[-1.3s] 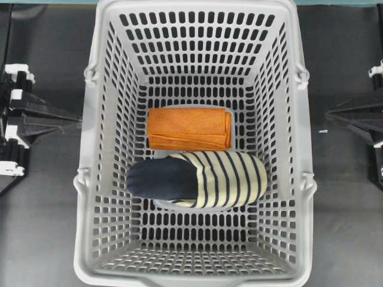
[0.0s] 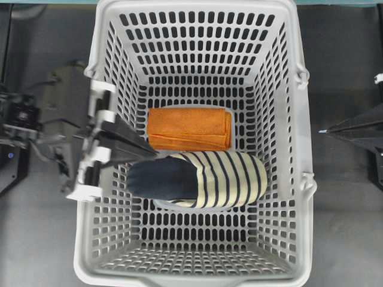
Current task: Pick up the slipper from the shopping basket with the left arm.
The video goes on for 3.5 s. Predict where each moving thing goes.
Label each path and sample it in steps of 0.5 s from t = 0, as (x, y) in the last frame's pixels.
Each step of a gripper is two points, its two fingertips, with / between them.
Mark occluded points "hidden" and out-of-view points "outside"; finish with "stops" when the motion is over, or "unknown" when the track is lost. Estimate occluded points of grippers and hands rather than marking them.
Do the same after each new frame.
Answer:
striped cream and navy slipper: (197, 179) (197, 179) (197, 179) (197, 179) (197, 177) (197, 178) (195, 171) (193, 164)
robot's left gripper: (158, 151)/(157, 155) (193, 177)/(193, 181) (212, 170)/(211, 207) (214, 171)/(213, 216) (214, 189)/(214, 195) (228, 188)/(228, 196) (223, 177)/(223, 186) (222, 173)/(222, 182)
robot's right gripper: (341, 140)/(340, 130) (353, 138)/(352, 129) (351, 140)/(350, 130) (354, 143)/(352, 133) (353, 144)/(351, 134) (353, 144)/(352, 134) (357, 143)/(355, 133) (357, 143)/(356, 133)

